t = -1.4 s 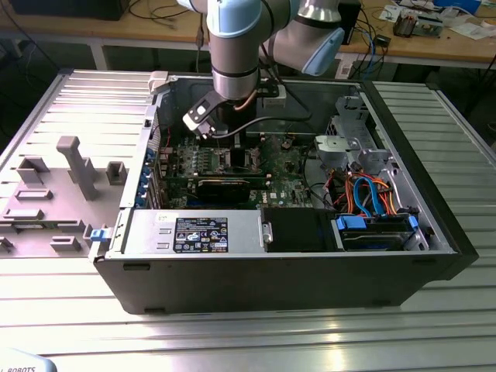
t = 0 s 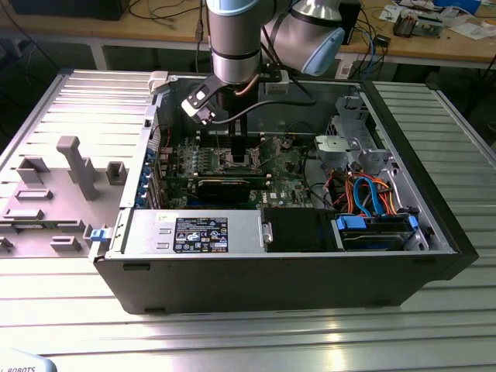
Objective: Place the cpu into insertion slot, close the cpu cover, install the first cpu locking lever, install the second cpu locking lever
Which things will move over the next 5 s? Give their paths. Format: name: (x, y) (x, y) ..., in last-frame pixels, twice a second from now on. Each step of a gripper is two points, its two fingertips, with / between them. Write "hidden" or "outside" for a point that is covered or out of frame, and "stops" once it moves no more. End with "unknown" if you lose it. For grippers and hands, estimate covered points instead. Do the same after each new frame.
gripper: (239, 161)/(238, 142) (239, 160)/(238, 144) (239, 157)/(238, 149) (238, 153)/(238, 152) stops

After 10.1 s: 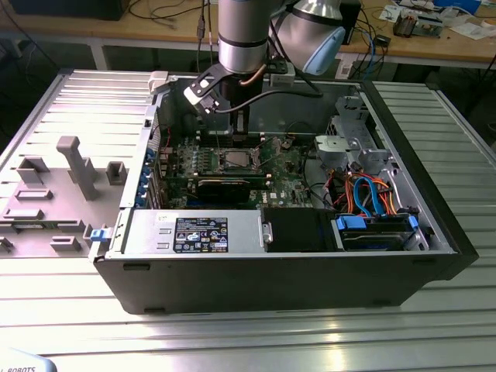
gripper: (238, 147)/(238, 147) (238, 145)/(238, 145) (238, 144)/(238, 144) (238, 143)/(238, 143) (238, 143)/(238, 143) (238, 143)/(238, 142) (238, 140)/(238, 140) (239, 138)/(239, 138) stops

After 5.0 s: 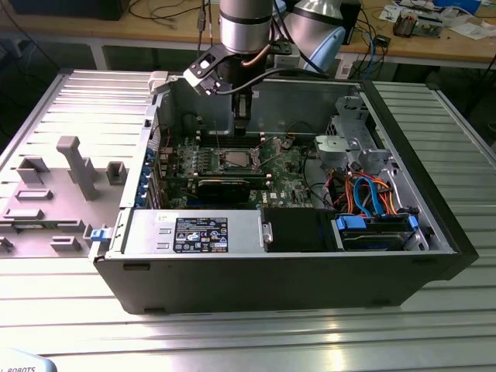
gripper: (240, 135)/(240, 135) (240, 135)/(240, 135) (241, 135)/(241, 135) (243, 135)/(243, 135) (244, 135)/(244, 135) (245, 135)/(245, 135) (248, 135)/(248, 135) (251, 135)/(251, 135) (253, 135)/(253, 135) stops

